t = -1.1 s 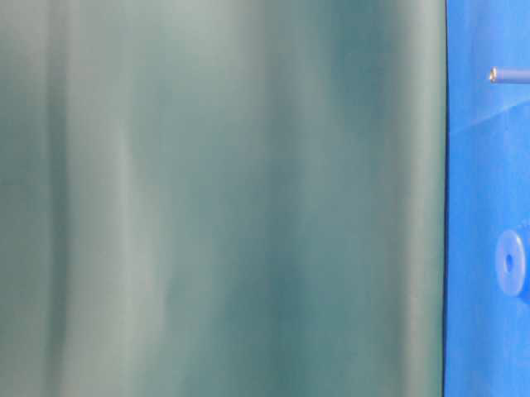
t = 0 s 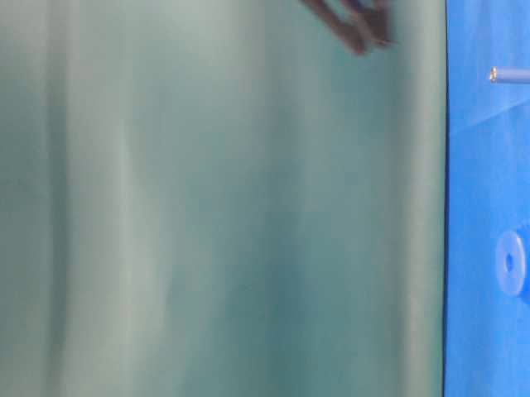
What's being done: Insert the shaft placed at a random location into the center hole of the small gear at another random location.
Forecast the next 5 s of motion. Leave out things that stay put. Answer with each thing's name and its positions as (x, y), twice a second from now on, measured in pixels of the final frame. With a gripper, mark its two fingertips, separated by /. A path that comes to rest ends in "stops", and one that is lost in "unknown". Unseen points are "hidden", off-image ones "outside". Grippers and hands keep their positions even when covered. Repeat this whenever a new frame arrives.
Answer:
light blue shaft: (523, 76) (523, 76) (523, 76) (519, 75) (468, 77) (438, 119) (439, 185) (440, 252) (460, 264) (475, 265) (435, 269)
black robot gripper: (386, 44)/(361, 51) (443, 63)/(419, 67) (500, 83)/(478, 83) (496, 88)/(487, 88) (444, 90)/(437, 90) (414, 132)/(407, 131) (415, 200)/(409, 197) (416, 267)/(411, 262) (436, 280)/(431, 275) (451, 284)/(445, 279) (411, 285)/(406, 280)

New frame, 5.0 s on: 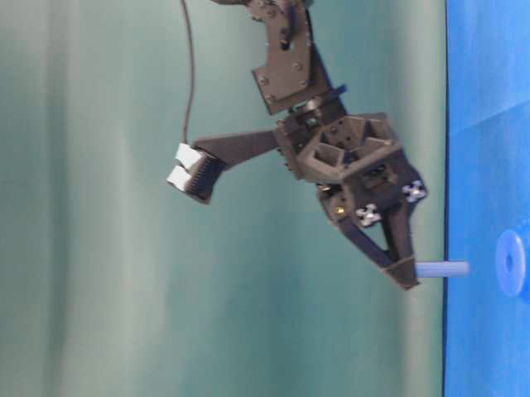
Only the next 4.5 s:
light blue shaft: (435, 269) (450, 270) (471, 272) (460, 272) (436, 268) (458, 265) (495, 265) (523, 263) hidden hidden
black robot gripper: (412, 285)/(407, 280) (427, 287)/(421, 282) (447, 292)/(441, 287) (436, 293)/(430, 288) (412, 286)/(407, 281) (433, 283)/(428, 279) (471, 283)/(465, 278) (502, 279)/(496, 274) (514, 282)/(494, 268) (524, 288)/(485, 261)

